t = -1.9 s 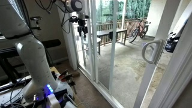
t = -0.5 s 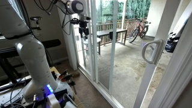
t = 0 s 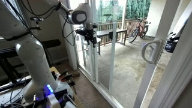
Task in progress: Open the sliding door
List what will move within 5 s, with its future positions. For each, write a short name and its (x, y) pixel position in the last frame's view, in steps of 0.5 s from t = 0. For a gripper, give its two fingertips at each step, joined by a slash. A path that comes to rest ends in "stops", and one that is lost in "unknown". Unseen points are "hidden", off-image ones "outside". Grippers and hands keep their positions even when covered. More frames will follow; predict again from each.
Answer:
gripper: (94, 48)/(89, 45) (102, 52)/(96, 49) (108, 54)/(101, 50) (109, 53)/(101, 48) (110, 53)/(101, 48) (117, 54)/(107, 48) (125, 52)/(115, 46) (139, 51)/(128, 43) (141, 51)/(129, 42) (142, 50)/(130, 42) (145, 49)/(133, 41)

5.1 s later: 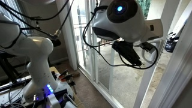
white-framed sliding glass door: (125, 47) (125, 47) (125, 47) (125, 47) (125, 47) (125, 47) (125, 47) (125, 47) (124, 47) (122, 46) (116, 46)
gripper: (147, 50)/(135, 42) (154, 54)/(140, 46) (155, 56)/(142, 48) (153, 57)/(140, 50) (149, 57)/(137, 50) (148, 56)/(137, 50) (145, 51)/(133, 47) (145, 50)/(133, 46) (145, 50)/(133, 46) (141, 49)/(130, 46) (133, 48)/(124, 46)

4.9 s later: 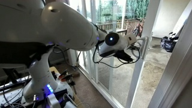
white-framed sliding glass door: (117, 46) (113, 45) (112, 45) (112, 45) (112, 45) (111, 45) (110, 45) (107, 44) (106, 44) stops
gripper: (134, 48)/(124, 46) (130, 48)/(120, 46) (130, 49)/(120, 46) (129, 48)/(120, 45) (128, 48)/(119, 45) (127, 47)/(118, 46) (124, 46)/(115, 46) (120, 45)/(111, 44) (118, 44)/(109, 44) (119, 43)/(110, 43) (118, 43)/(109, 43)

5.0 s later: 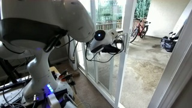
white-framed sliding glass door: (105, 44) (104, 43) (103, 43) (103, 43) (103, 43) (103, 43) (103, 43) (103, 43) (103, 43) (102, 43) (101, 43)
gripper: (118, 43)/(109, 43) (115, 43)/(107, 43) (116, 43)/(107, 43) (116, 42)/(107, 43) (116, 41)/(107, 41) (117, 41)/(109, 40) (114, 42)/(106, 41) (113, 42)/(105, 42) (114, 41)/(105, 40) (113, 40)/(105, 39) (111, 41)/(103, 40)

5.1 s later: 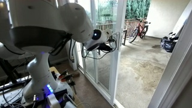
white-framed sliding glass door: (101, 43) (101, 43) (101, 43) (101, 43) (101, 43) (101, 43) (101, 43) (101, 43) (99, 42) (98, 42) (97, 41)
gripper: (111, 41)/(103, 40) (111, 40)/(103, 39) (111, 38)/(103, 37) (111, 38)/(104, 36) (112, 44)/(104, 41) (112, 44)/(105, 40) (111, 43)/(105, 38) (111, 43)/(105, 38) (110, 43)/(103, 38) (107, 42)/(101, 37) (106, 42)/(100, 37)

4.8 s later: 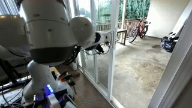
gripper: (107, 42)/(100, 37) (107, 42)/(100, 37) (109, 41)/(102, 37) (112, 34)/(105, 29) (118, 31)/(111, 23) (113, 35)/(108, 29) (104, 37)/(100, 33) (110, 41)/(107, 37) (110, 41)/(107, 37) (108, 40)/(105, 36) (108, 40)/(104, 36)

